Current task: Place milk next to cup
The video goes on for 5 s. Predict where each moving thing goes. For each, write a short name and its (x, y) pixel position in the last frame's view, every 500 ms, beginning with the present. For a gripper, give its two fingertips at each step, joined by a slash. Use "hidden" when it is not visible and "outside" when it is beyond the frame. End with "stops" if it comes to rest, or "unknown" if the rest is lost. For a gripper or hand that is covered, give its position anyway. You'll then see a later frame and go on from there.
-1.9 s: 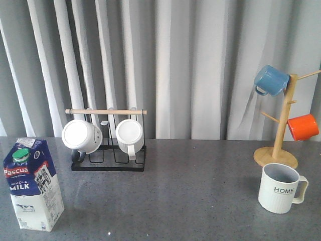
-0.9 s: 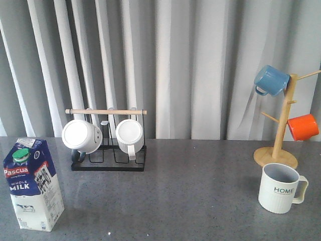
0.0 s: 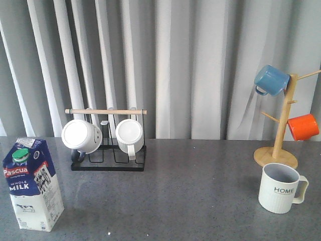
white HOME mug: (281, 188) (281, 188) (281, 188) (281, 188) (281, 188) (281, 188) (281, 188) (281, 188) (281, 188) (279, 188) (226, 190)
robot's right gripper: outside outside outside outside outside outside outside (310, 189)/outside (302, 193)/outside (302, 184)/(307, 184) (248, 177)/(249, 178)

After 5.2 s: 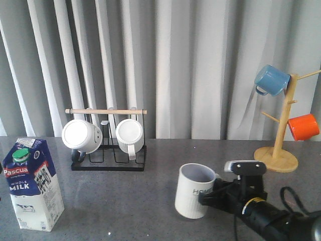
white HOME mug: (196, 191) (190, 196) (184, 197) (182, 198) stops
robot's left gripper: outside outside outside outside outside outside outside outside outside/(32, 131) (20, 156)/(47, 154) (27, 154)/(43, 152)
robot's right gripper: (215, 183)/(216, 183) (210, 192)/(211, 192) (199, 197)/(206, 196) (203, 208)/(216, 206) (244, 177)/(259, 172) outside stops

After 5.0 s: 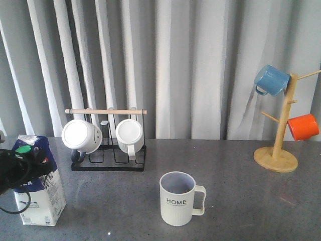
blue and white milk carton: (37, 181) (38, 175) (88, 162) (109, 169) (130, 177) (138, 180) stops
robot's left gripper: (27, 154)/(43, 152) (27, 148)/(43, 146) (77, 134)/(94, 132) (130, 148)/(146, 148) (133, 155)/(149, 154) (133, 155)/(148, 154) (133, 155)/(148, 154) (127, 162)/(156, 160) (122, 105)/(143, 105) (130, 81)/(130, 81) (142, 74)/(142, 74)

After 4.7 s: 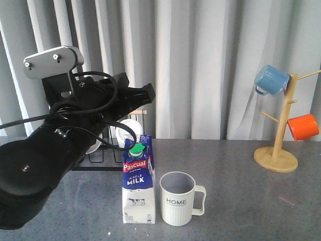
robot's left gripper: (125, 77)/(125, 77) (170, 107)/(170, 107) (41, 205)/(41, 205) outside outside stops

